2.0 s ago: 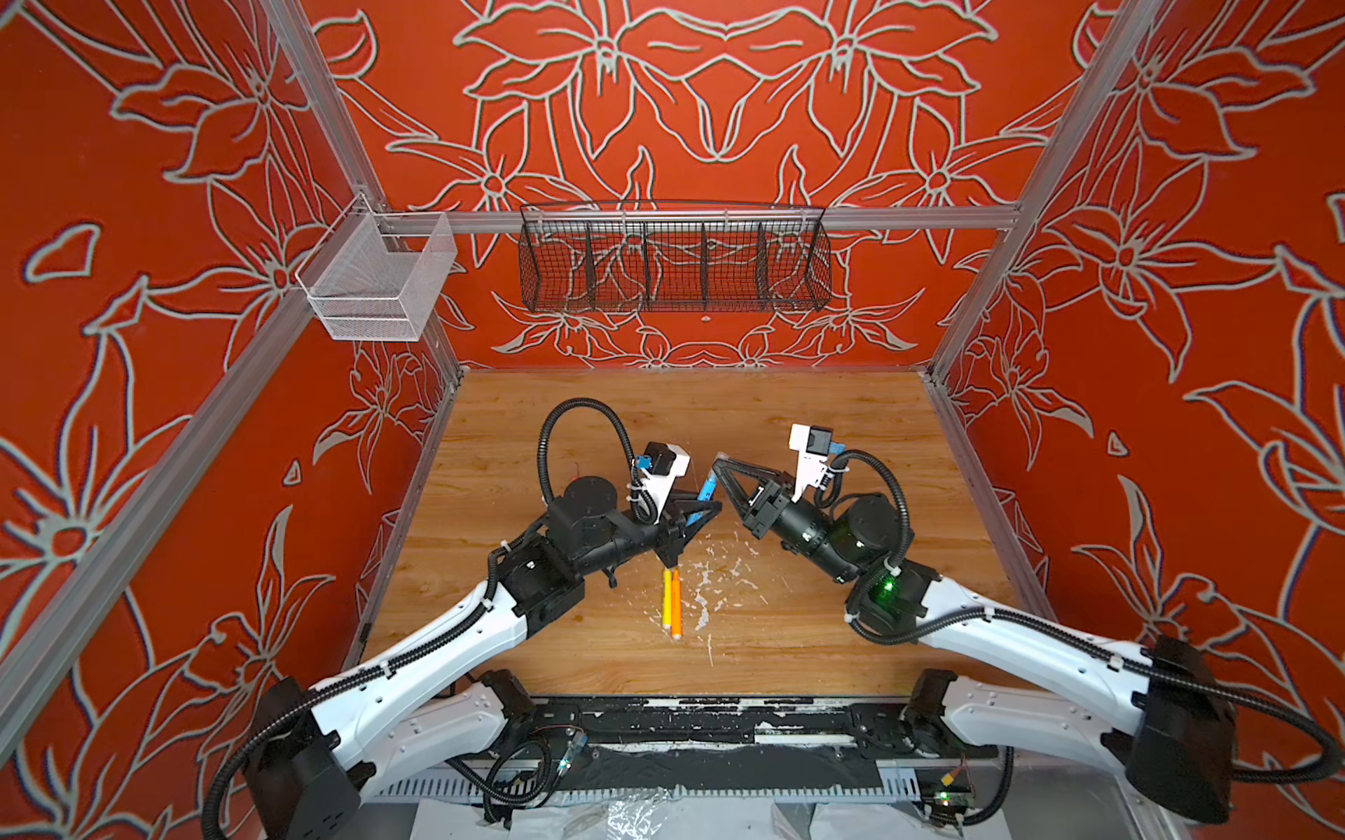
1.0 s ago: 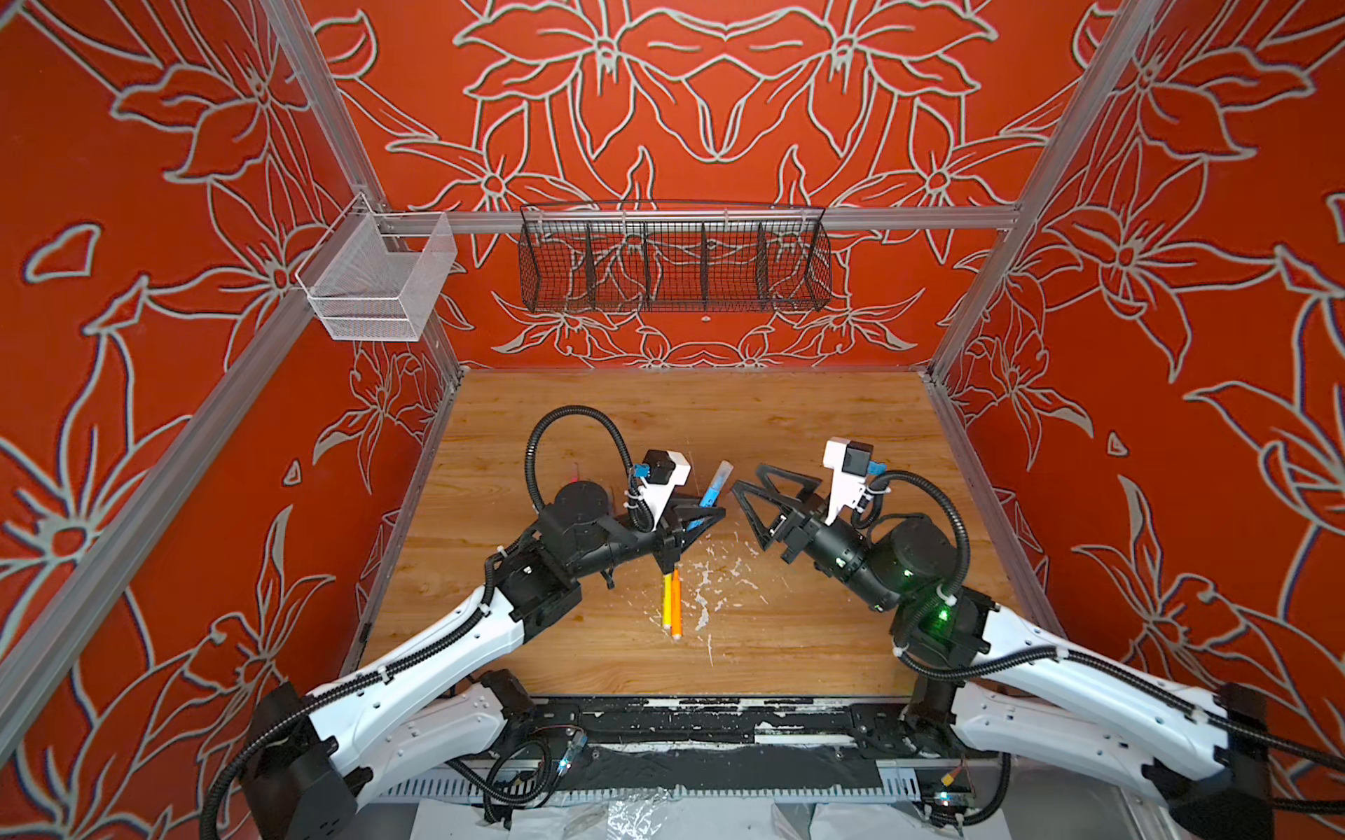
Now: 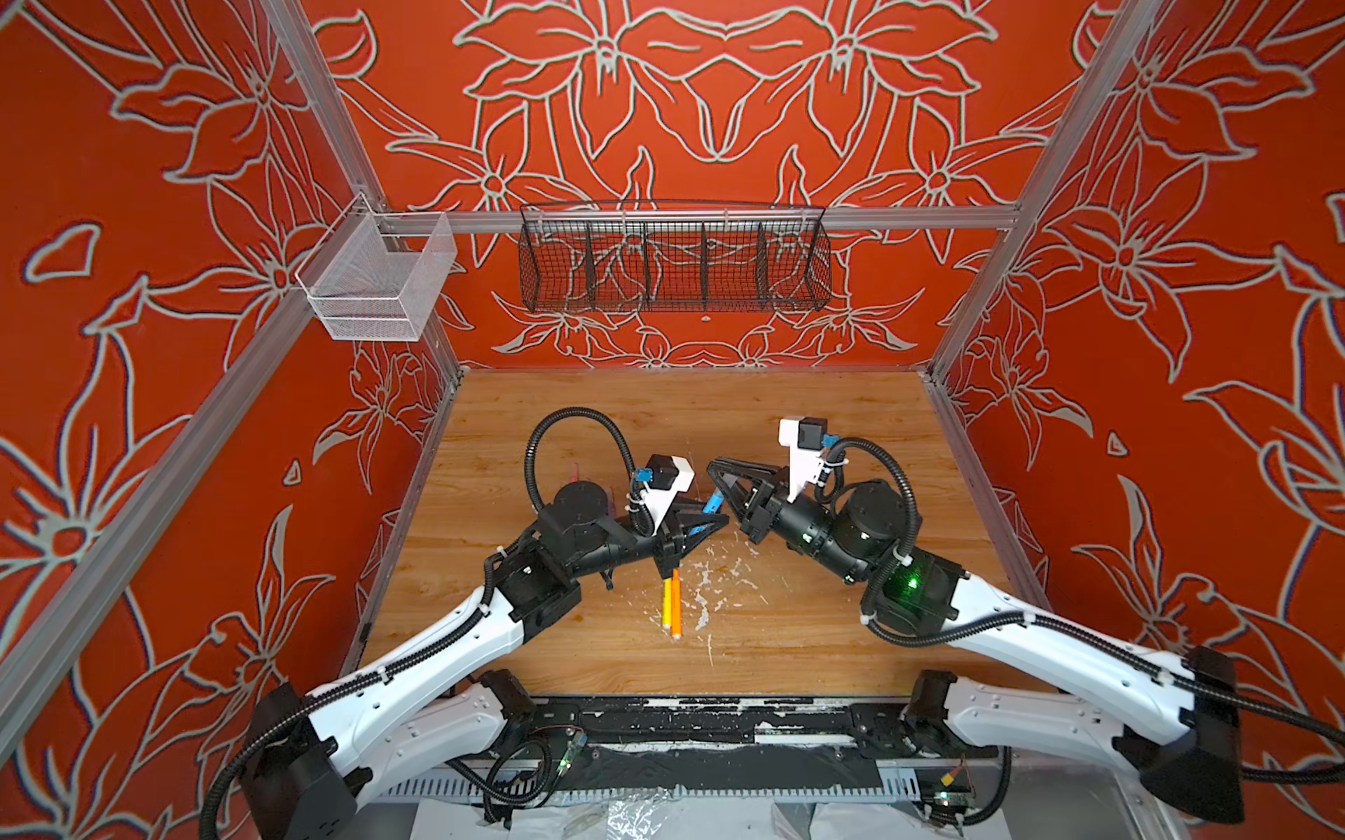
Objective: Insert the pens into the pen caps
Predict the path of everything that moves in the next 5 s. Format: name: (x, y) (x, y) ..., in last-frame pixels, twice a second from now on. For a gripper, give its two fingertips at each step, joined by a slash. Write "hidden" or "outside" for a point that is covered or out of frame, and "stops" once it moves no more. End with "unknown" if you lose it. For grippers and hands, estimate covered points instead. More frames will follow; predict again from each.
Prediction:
blue pen: (708, 508) (714, 493) (725, 479) (706, 474) (660, 458) (620, 512) (620, 517) hidden hidden hidden hidden
clear pen cap: (727, 481) (736, 466) (748, 456) (727, 447) (672, 426) (622, 483) (620, 489) hidden hidden hidden hidden
left gripper: (717, 510)/(727, 521) (723, 493)/(736, 502) (731, 479)/(744, 487) (713, 474)/(726, 482) (666, 458)/(681, 464) (620, 517)/(635, 519) (618, 523)/(635, 525) (625, 512)/(640, 516) (626, 519)/(643, 521) stops
right gripper: (708, 468)/(717, 462) (719, 449)/(727, 443) (738, 435)/(746, 428) (727, 464)/(741, 454) (700, 525)/(727, 506) (702, 525)/(729, 504) (700, 527)/(727, 508) (768, 496)/(806, 489) (814, 506)/(842, 500) (820, 506)/(849, 504) (833, 509)/(861, 504)

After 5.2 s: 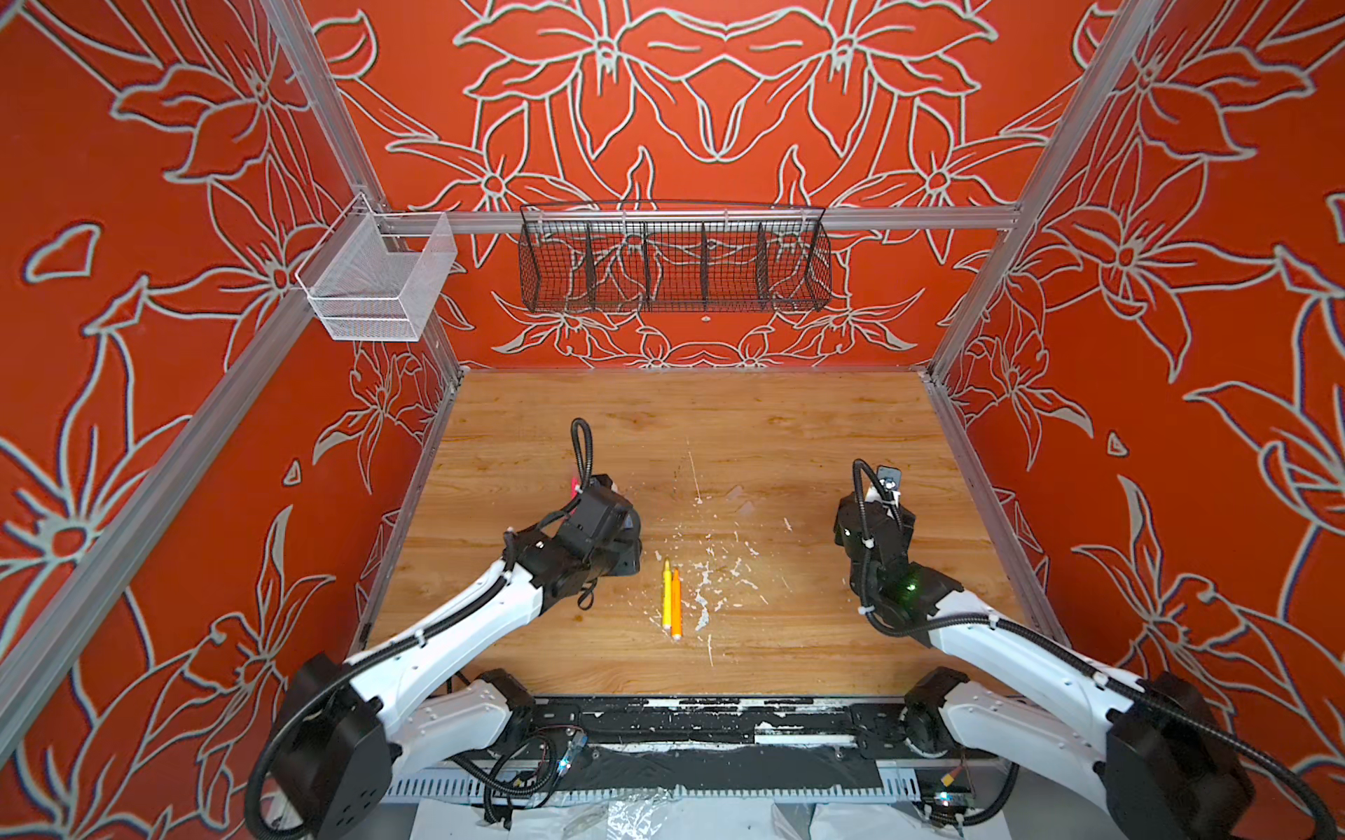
yellow pen: (666, 594) (666, 594) (666, 594) (666, 594) hidden hidden hidden hidden (670, 469) (669, 474) (675, 482)
left gripper: (618, 527)/(639, 531) (624, 581)/(642, 592) (646, 597)/(663, 604) (658, 593)/(678, 595) (660, 594)/(677, 596) (661, 596)/(675, 598) (662, 579)/(675, 581) (662, 527)/(676, 530) (662, 486)/(676, 490) stops
right gripper: (838, 510)/(866, 504) (844, 509)/(871, 504) (848, 511)/(874, 504) (849, 512)/(874, 504) (849, 512)/(874, 504) (849, 512)/(874, 504) (848, 512)/(873, 504) (845, 510)/(870, 503) (835, 505)/(860, 499) (794, 489)/(822, 485) (758, 483)/(785, 479)

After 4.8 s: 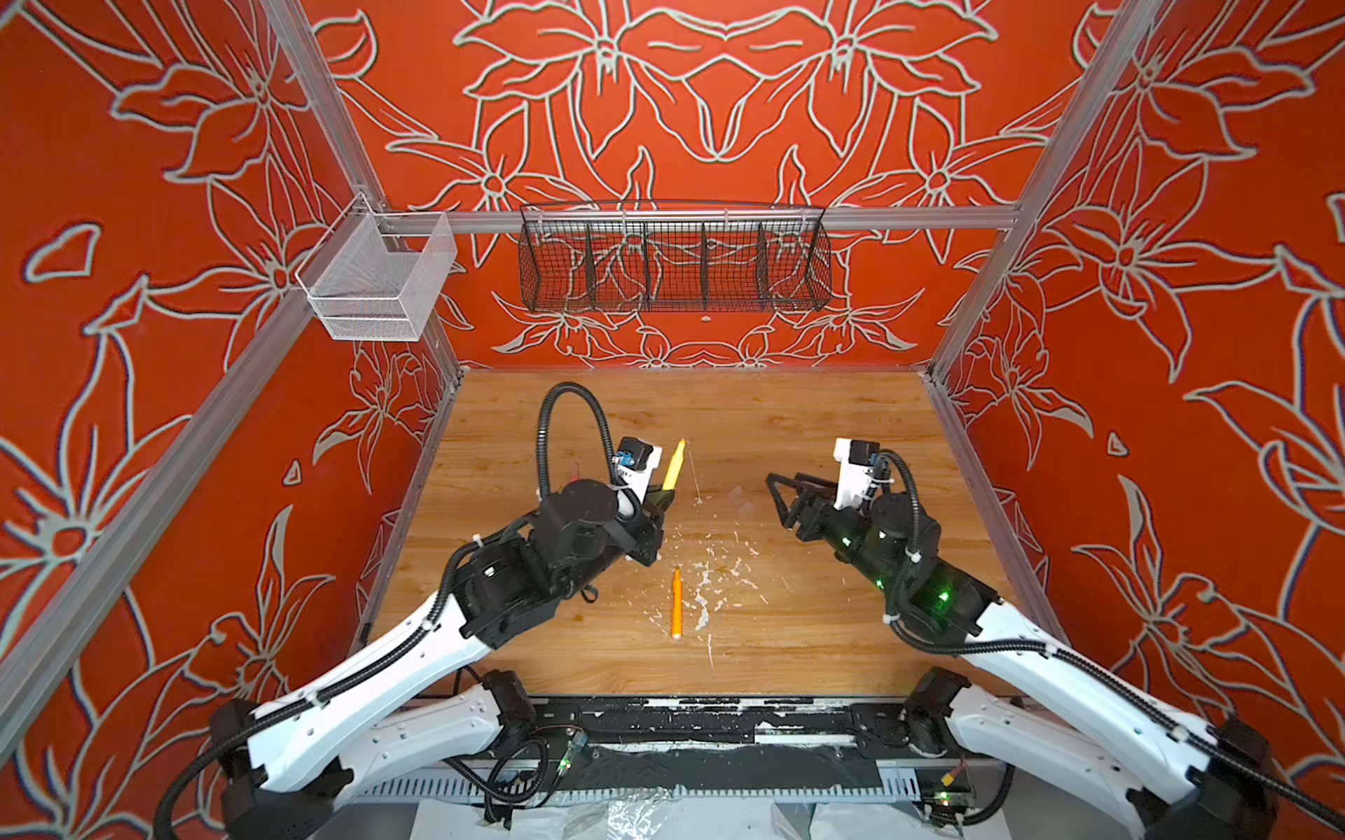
yellow pen: (668, 477) (686, 489) (704, 502) (707, 508) (706, 510) (704, 510) (679, 489) (632, 473) (620, 468) stops
left gripper: (660, 489)/(675, 493) (677, 501)/(690, 507) (693, 512)/(706, 521) (697, 515)/(709, 524) (702, 519)/(714, 527) (700, 512)/(712, 521) (677, 493)/(689, 502) (634, 480)/(648, 484) (622, 477)/(637, 479) stops
right gripper: (769, 479)/(799, 477) (741, 489)/(765, 482) (712, 500)/(731, 487) (711, 497)/(725, 487) (704, 496)/(719, 489) (704, 498)/(717, 489) (719, 496)/(738, 485) (757, 511)/(779, 505) (746, 513)/(767, 510) (730, 511)/(751, 507) (730, 512)/(752, 506)

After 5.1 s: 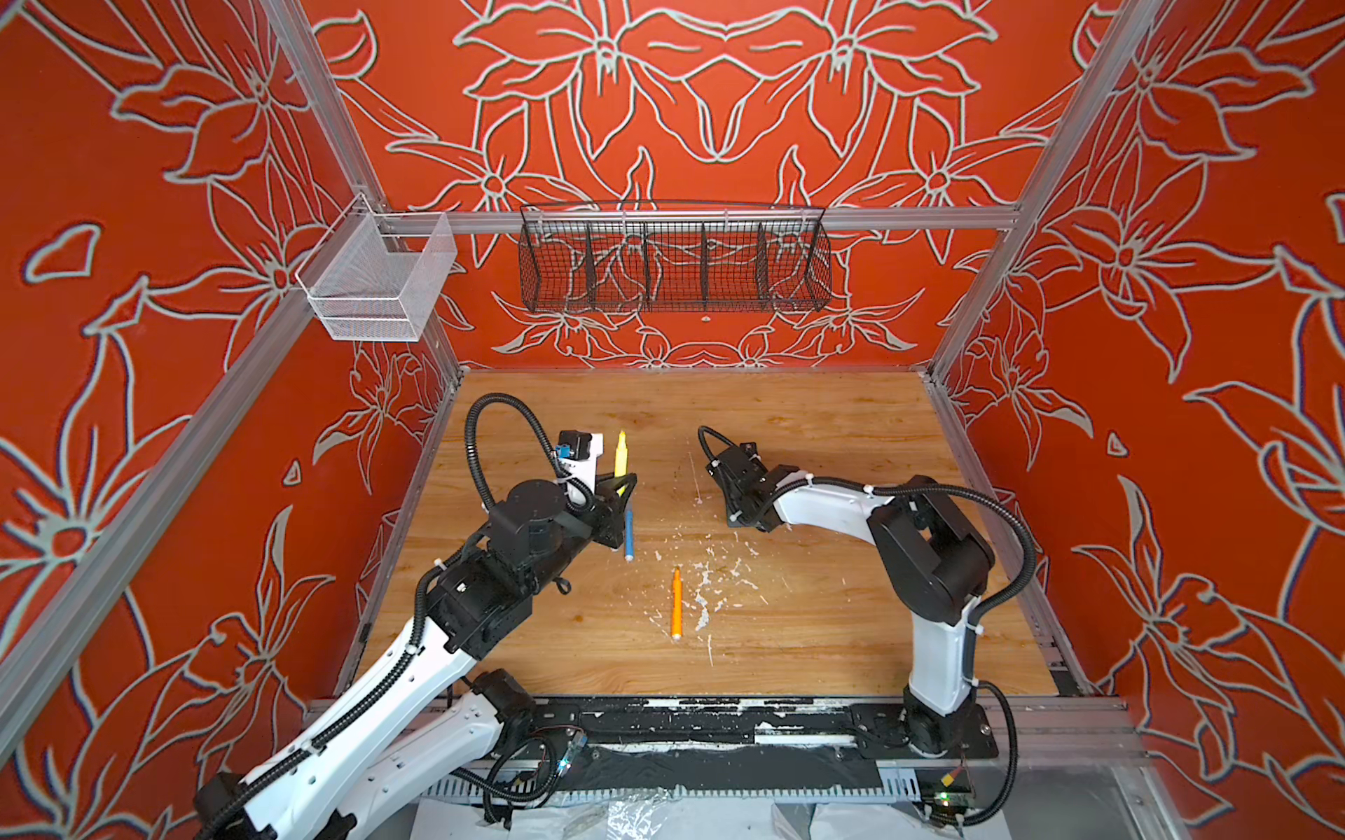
yellow pen: (620, 468) (620, 468) (620, 468) (620, 468) (624, 472) (644, 479) (664, 485) stops
clear pen cap: hidden hidden hidden hidden hidden hidden (778, 468) (746, 454) (725, 447) (700, 426) (680, 437)
left gripper: (620, 477)/(635, 479) (620, 477)/(635, 479) (620, 477)/(635, 479) (620, 477)/(635, 479) (626, 479)/(641, 481) (647, 485)/(661, 489) (668, 491)/(681, 498) stops
right gripper: (731, 512)/(752, 506) (738, 510)/(752, 506) (738, 510)/(750, 506) (738, 510)/(750, 506) (750, 510)/(761, 506) (762, 486)/(771, 481) (773, 462)/(782, 456) (744, 445)/(752, 439) (723, 439)/(731, 433) (696, 418)/(704, 412) (676, 429)/(685, 422)

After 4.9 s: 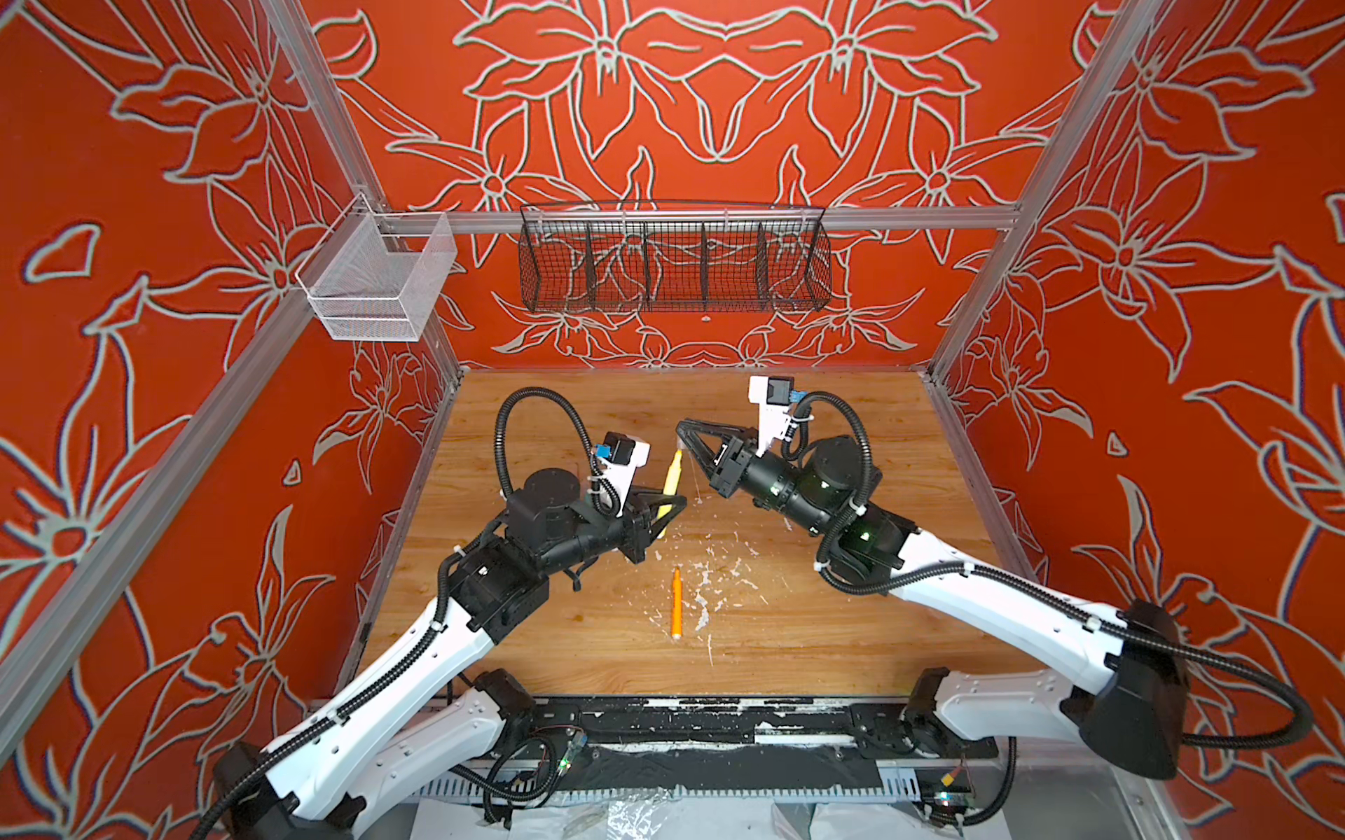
yellow pen: (668, 489) (668, 489) (666, 487) (664, 491) (660, 496) (654, 502) (662, 500) (670, 498) (704, 519) stops
clear pen cap: (681, 437) (677, 439) (672, 441) (675, 445) (668, 456) (660, 466) (670, 464) (681, 462) (725, 489) stops
left gripper: (672, 496)/(685, 502) (672, 496)/(685, 502) (670, 493)/(683, 500) (668, 498)/(681, 504) (664, 506)/(677, 512) (658, 508)/(670, 514) (665, 507)/(678, 513) (672, 506)/(685, 512) (706, 527)/(717, 535) stops
right gripper: (677, 428)/(685, 422) (675, 430)/(683, 422) (668, 433)/(677, 426) (672, 437)/(681, 430) (666, 445)/(675, 439) (656, 458)/(664, 451) (686, 474)/(701, 461) (717, 489)/(738, 470) (742, 496)/(767, 477) (729, 493)/(754, 475) (714, 493)/(735, 477)

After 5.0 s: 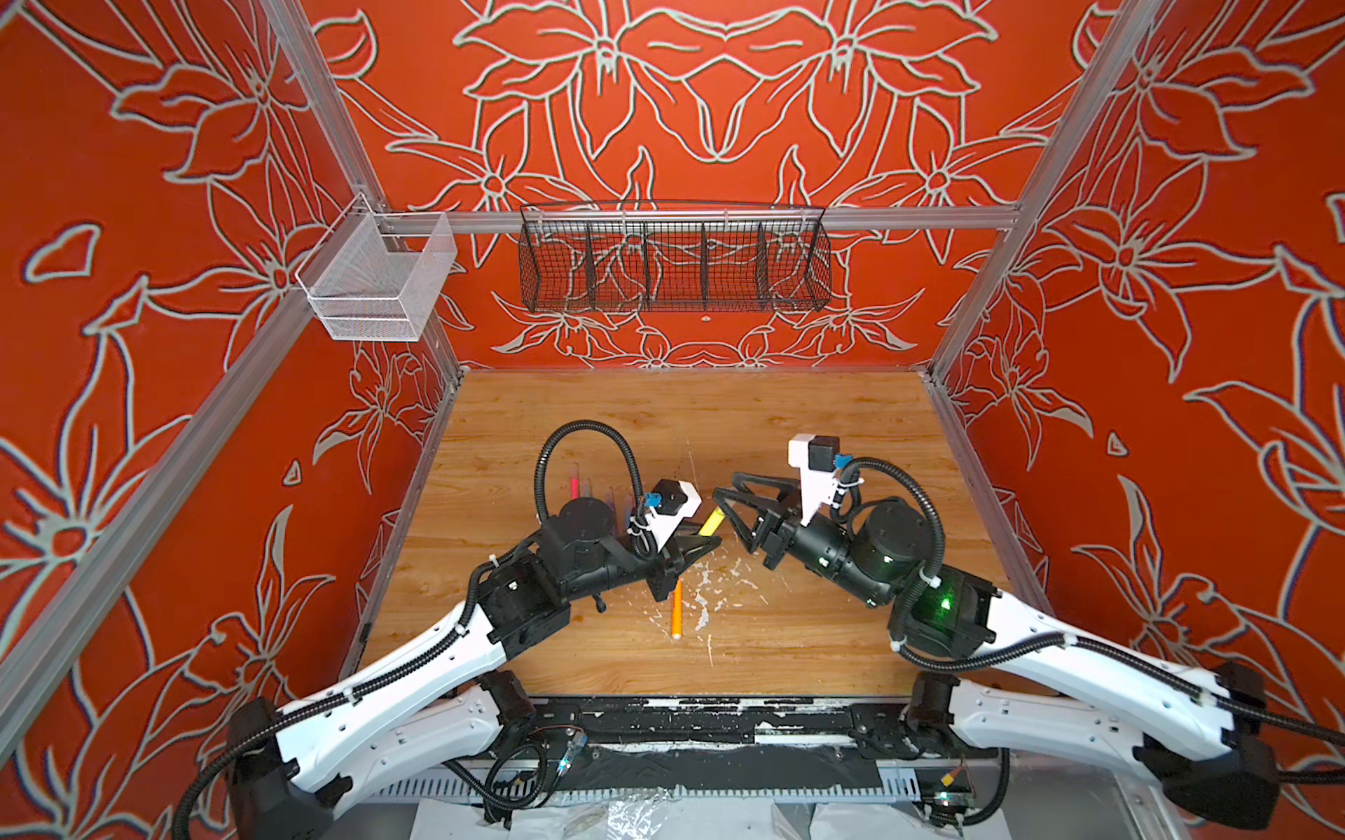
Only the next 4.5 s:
yellow pen: (706, 529) (710, 526) (725, 515) (738, 505) (720, 506) (691, 511) (668, 523) hidden hidden hidden
clear pen cap: (727, 500) (732, 499) (748, 490) (761, 481) (737, 480) (699, 481) (669, 494) (649, 500) hidden hidden
left gripper: (710, 535)/(721, 542) (713, 534)/(725, 540) (729, 519)/(742, 526) (742, 507)/(755, 515) (722, 509)/(736, 516) (690, 517)/(704, 522) (662, 532)/(677, 534) (646, 533)/(662, 535) stops
right gripper: (714, 493)/(736, 477) (717, 483)/(726, 477) (737, 471)/(746, 463) (751, 461)/(761, 454) (778, 472)/(798, 466) (809, 492)/(843, 486) (862, 489)/(899, 491) (867, 500)/(898, 502) stops

